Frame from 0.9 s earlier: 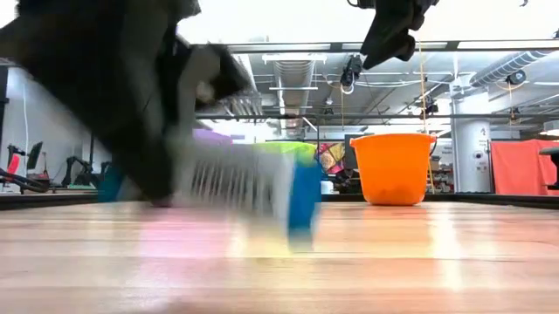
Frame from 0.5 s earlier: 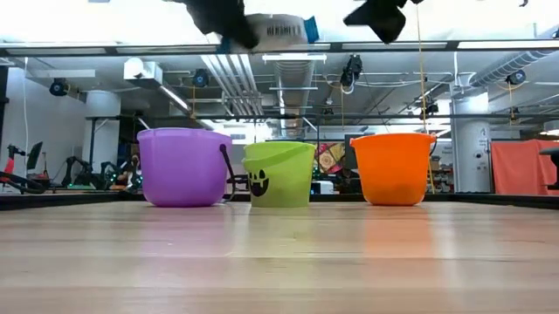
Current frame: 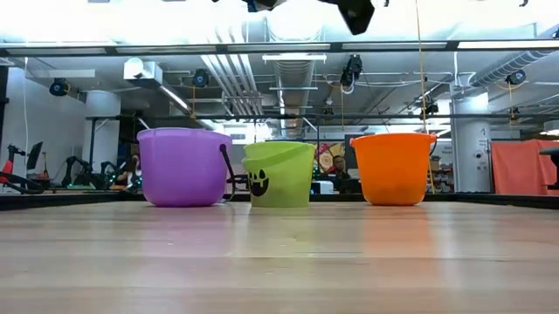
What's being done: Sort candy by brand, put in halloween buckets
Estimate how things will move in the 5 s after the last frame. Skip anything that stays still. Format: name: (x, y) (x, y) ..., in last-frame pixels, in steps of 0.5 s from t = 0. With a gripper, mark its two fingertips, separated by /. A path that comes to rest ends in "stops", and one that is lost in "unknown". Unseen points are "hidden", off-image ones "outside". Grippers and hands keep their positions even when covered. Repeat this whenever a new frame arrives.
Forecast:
white and blue candy packet: (281, 1) (281, 0) (335, 61) hidden hidden hidden hidden hidden hidden hidden hidden
robot's left gripper: (273, 6)/(273, 5) (275, 4)/(275, 3) (258, 19)/(258, 12) (243, 36)/(242, 32) (232, 40)/(229, 32) outside outside (128, 10)/outside (135, 42)/(126, 31) (137, 55)/(128, 46) (138, 57)/(129, 49)
robot's right gripper: outside outside (316, 46)/(317, 47) (382, 116)/(389, 117) (329, 70)/(339, 78) (316, 50)/(324, 63) (342, 34)/(340, 52) outside/(392, 22) outside/(429, 17) outside/(440, 23) (454, 63)/(435, 80)

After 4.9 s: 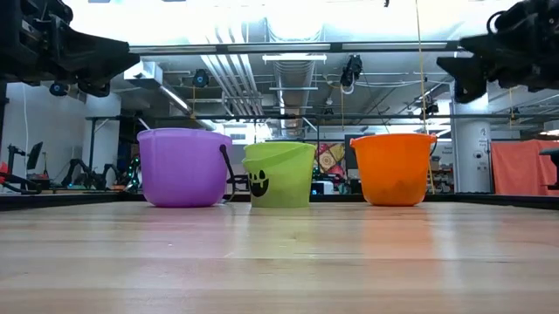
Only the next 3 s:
robot's right gripper: (454, 55)/(435, 71) (455, 67)/(436, 86) stops

